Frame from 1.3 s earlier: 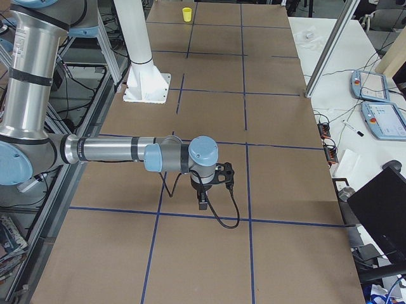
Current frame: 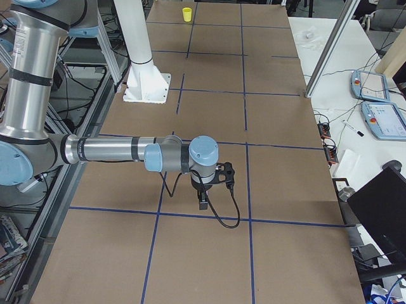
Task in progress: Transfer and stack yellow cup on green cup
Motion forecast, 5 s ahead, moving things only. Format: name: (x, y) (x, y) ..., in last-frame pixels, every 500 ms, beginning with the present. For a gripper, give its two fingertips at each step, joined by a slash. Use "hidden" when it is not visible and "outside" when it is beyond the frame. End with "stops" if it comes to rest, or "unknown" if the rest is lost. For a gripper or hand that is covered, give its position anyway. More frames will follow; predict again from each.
robot's left gripper: outside outside/(225, 3) (219, 11)/(224, 19) (207, 13)/(216, 18) (194, 10)/(204, 12) (182, 14)/(193, 15) (178, 16)/(189, 17) (177, 17)/(187, 19) (178, 16)/(188, 18) stops

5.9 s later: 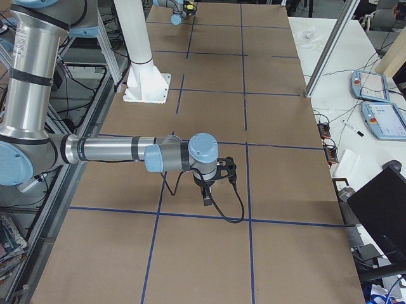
yellow cup: (189, 6) hidden hidden hidden hidden (259, 4) (261, 19) (263, 34) (257, 42) (252, 50) (249, 55)
robot's left gripper: (184, 7)/(191, 9) (192, 0)/(199, 2) outside outside outside outside/(269, 0) (276, 13)/(274, 18) (267, 33)/(266, 40) (259, 42)/(260, 49) (254, 50)/(255, 57) (253, 56)/(254, 63)
robot's right gripper: (204, 180)/(207, 201) (204, 181)/(206, 202) (203, 182)/(206, 203) (203, 182)/(205, 204) (202, 184)/(205, 205) (203, 184)/(205, 205) (205, 182)/(208, 203) (218, 173)/(223, 193) (236, 149)/(240, 168) (251, 113)/(254, 129) (251, 86)/(253, 101)

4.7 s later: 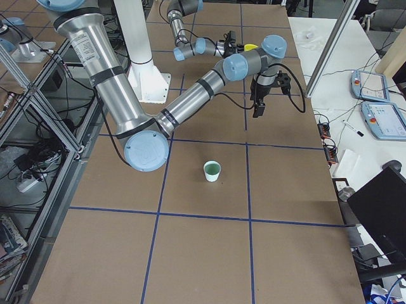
robot's right gripper: (252, 101)/(255, 117) (251, 77)/(252, 91) (258, 57)/(258, 70) (258, 47)/(259, 57) (251, 53)/(253, 61) (249, 55)/(251, 63) (249, 57)/(250, 64) stops

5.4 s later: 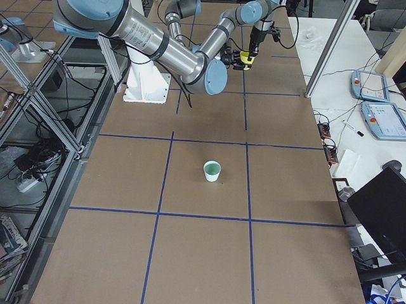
yellow cup: (247, 60) (248, 57) (255, 44) (265, 34) (269, 45) (261, 63) (244, 84) (226, 110) (210, 140) (209, 156) (210, 158)
robot's left gripper: (250, 58)/(251, 66) (250, 58)/(251, 66) (248, 57)/(249, 67) (250, 55)/(251, 65) (261, 45)/(263, 55) (268, 34)/(267, 44) (265, 33)/(263, 42) (252, 30)/(250, 38) (240, 24)/(238, 31) stops
robot's right gripper: (248, 60)/(249, 62) (249, 60)/(249, 60) (253, 48)/(253, 48) (268, 31)/(268, 31) (273, 43)/(273, 44) (262, 68)/(262, 68) (245, 87)/(245, 88) (225, 114)/(225, 114) (212, 142)/(212, 143) (212, 159)/(212, 160) (213, 162)/(213, 162)

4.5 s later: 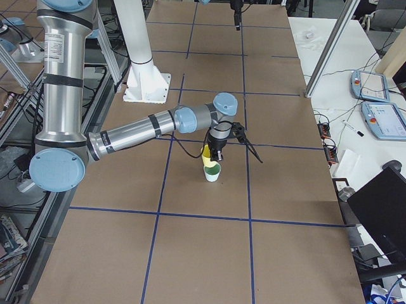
yellow cup: (209, 156) (210, 158) (211, 159) (212, 160) (212, 164) (212, 167) hidden hidden hidden hidden hidden
robot's left gripper: (238, 23)/(237, 30) (238, 23)/(237, 30) (238, 22)/(237, 30) (238, 22)/(237, 30) (238, 22)/(237, 30) (238, 22)/(237, 30) (238, 22)/(236, 30) (239, 19)/(235, 26) (236, 2)/(232, 8) outside/(217, 3) outside/(210, 2)
robot's right gripper: (212, 160)/(212, 160) (213, 162)/(213, 162) (215, 161)/(215, 162) (215, 163)/(215, 163) (215, 163)/(215, 163) (215, 161)/(216, 164) (215, 156)/(220, 170) (208, 171)/(212, 191) (203, 178)/(205, 199) stops

